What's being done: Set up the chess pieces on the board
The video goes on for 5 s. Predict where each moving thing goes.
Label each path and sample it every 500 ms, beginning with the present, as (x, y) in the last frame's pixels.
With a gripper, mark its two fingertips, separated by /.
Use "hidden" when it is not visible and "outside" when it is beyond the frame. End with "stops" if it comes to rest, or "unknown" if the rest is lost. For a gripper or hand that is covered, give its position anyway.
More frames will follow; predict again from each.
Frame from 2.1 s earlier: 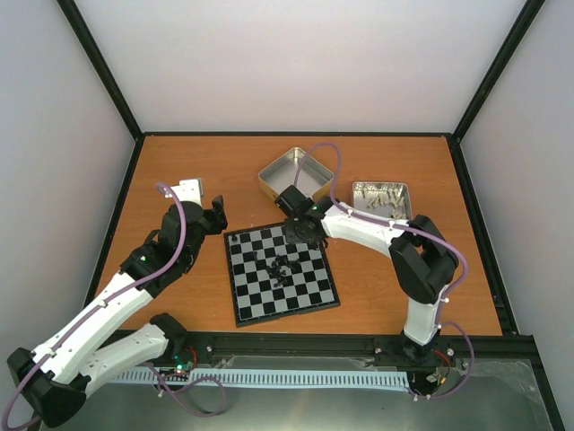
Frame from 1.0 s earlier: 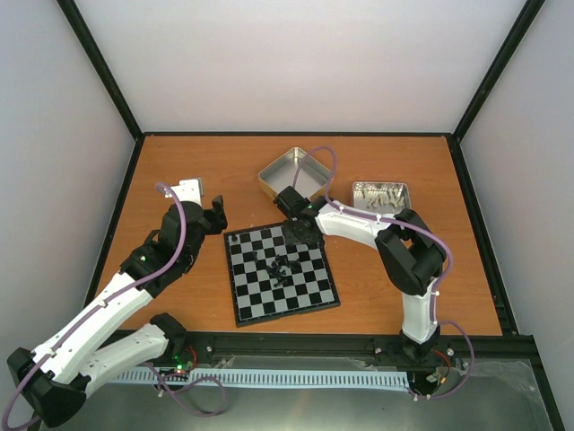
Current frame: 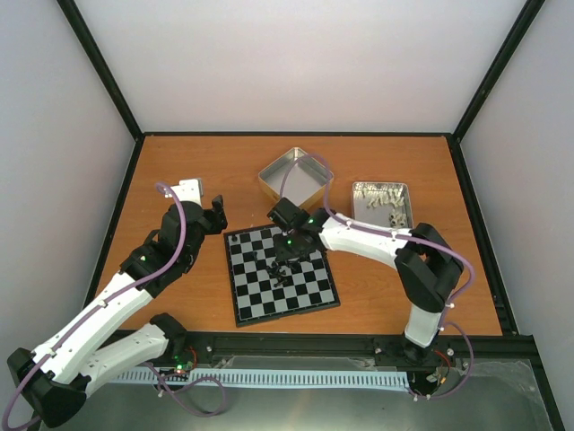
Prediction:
black chess piece: (279, 260) hidden hidden hidden hidden hidden hidden hidden (245, 236) hidden hidden
robot's left gripper: (192, 200)/(220, 197) (192, 200)/(220, 197) (192, 200)/(220, 197) (192, 200)/(219, 197) (178, 200)/(206, 195) stops
robot's right gripper: (279, 252)/(289, 250) (273, 259)/(281, 257) (275, 257)/(280, 256) (269, 245)/(270, 245) (247, 236)/(249, 236) (242, 234)/(244, 233) (243, 236)/(246, 236) (239, 234)/(248, 233) (251, 242)/(261, 240) (252, 262)/(262, 259) (250, 255)/(258, 252)

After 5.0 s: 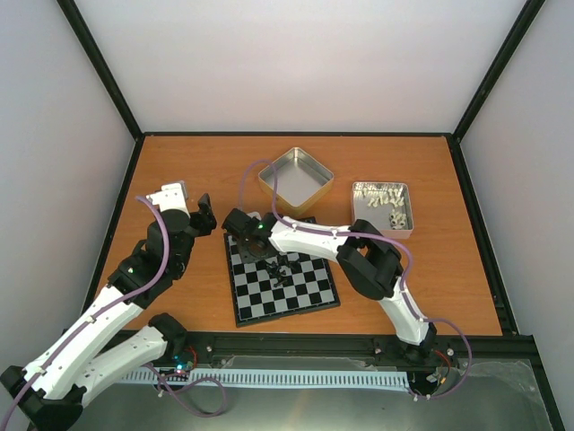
tall black chess piece: hidden hidden hidden (265, 219) (261, 221) (258, 221) (257, 220) (262, 229) (270, 245) hidden hidden
robot's left gripper: (178, 200)/(206, 195) (179, 200)/(207, 195) (219, 210)/(249, 214) (249, 226)/(265, 230) (251, 226)/(261, 226) (252, 222)/(258, 222) (253, 220)/(254, 220) (255, 226)/(257, 226) (273, 251)/(274, 251) (282, 261)/(283, 262) (274, 254)/(276, 254)
robot's right gripper: (250, 255)/(258, 252) (250, 252)/(256, 251) (267, 219)/(272, 221) (267, 209)/(271, 213) (262, 210)/(265, 215) (257, 212)/(259, 217) (256, 214)/(258, 219) (283, 209)/(293, 222) (316, 214)/(329, 225) (319, 219)/(333, 229) (322, 221)/(336, 231)

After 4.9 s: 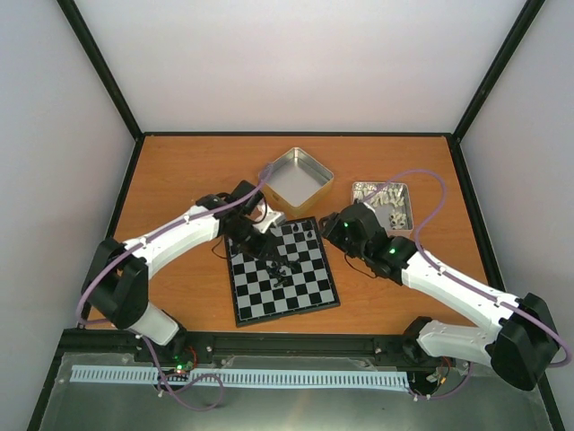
robot's left gripper: (276, 258)/(278, 258) (258, 238)/(260, 238) (254, 231)/(256, 232) (252, 229)/(259, 232) (249, 201)/(262, 205) (228, 188)/(245, 195) (193, 191)/(224, 202) (183, 193)/(218, 198) (183, 193)/(218, 198) (169, 198)/(205, 196) (166, 199)/(202, 196)
robot's right gripper: (321, 220)/(335, 231) (324, 221)/(338, 231) (325, 221)/(339, 231) (325, 222)/(339, 232) (324, 227)/(340, 235) (313, 246)/(331, 251) (311, 261)/(329, 263) (304, 266)/(320, 267) (286, 267)/(296, 266) (261, 266)/(268, 264) (262, 268)/(270, 266)

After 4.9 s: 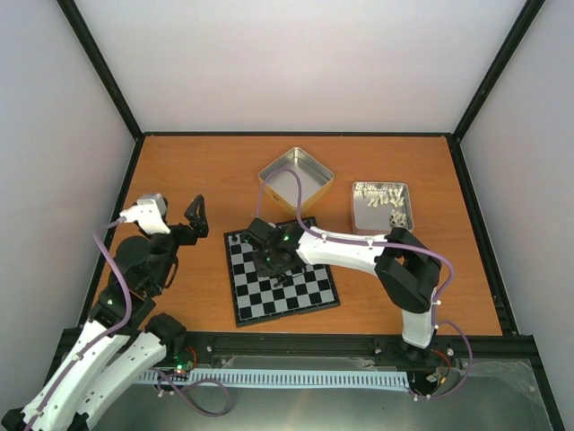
robot's left gripper: (165, 199)/(201, 196) (167, 199)/(203, 196) (167, 199)/(203, 196) (155, 203)/(191, 196) (139, 214)/(173, 199) stops
robot's right gripper: (262, 268)/(270, 266) (262, 268)/(269, 266) (265, 267)/(266, 267) (244, 256)/(246, 256) (231, 248)/(233, 247) (234, 248)/(236, 247) (233, 249)/(236, 248) (231, 248)/(237, 246) (244, 243)/(252, 242) (274, 261)/(285, 259) (272, 263)/(281, 261)

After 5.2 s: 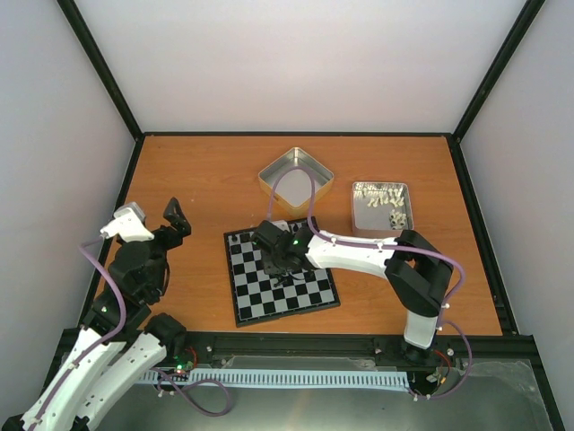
robot's left gripper: (141, 214)/(175, 199) (141, 214)/(175, 199) (141, 214)/(175, 199) (141, 214)/(175, 199) (141, 214)/(175, 199) (141, 214)/(175, 199) (141, 214)/(176, 199) (141, 214)/(176, 199) (142, 214)/(176, 199) (154, 206)/(189, 197) (180, 198)/(215, 198)
robot's right gripper: (270, 262)/(278, 261) (269, 264)/(275, 263) (270, 263)/(275, 262) (267, 259)/(269, 259) (248, 248)/(251, 248) (245, 247)/(247, 246) (247, 246)/(249, 246) (246, 246)/(250, 245) (241, 246)/(249, 244) (272, 252)/(282, 250) (304, 267)/(321, 265)

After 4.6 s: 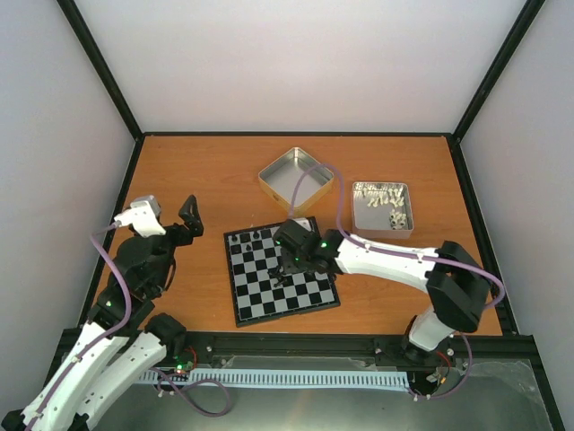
black pawn: hidden (294, 262) hidden hidden hidden hidden hidden hidden hidden (271, 244) (270, 244)
robot's left gripper: (158, 204)/(193, 197) (197, 204)/(228, 206) (222, 239)/(244, 236) (226, 241)/(247, 240) (227, 239)/(249, 239) (226, 238)/(249, 239) (225, 237)/(248, 238) (230, 239)/(253, 243) (244, 236)/(261, 243) (255, 239)/(263, 239) (264, 241)/(268, 241)
robot's right gripper: (287, 259)/(297, 258) (303, 271)/(320, 269) (293, 266)/(303, 265) (294, 261)/(304, 258) (294, 264)/(302, 259) (297, 262)/(303, 259) (296, 262)/(301, 260) (296, 252)/(301, 250) (273, 248)/(276, 245) (270, 248)/(273, 245) (268, 249)/(271, 246)

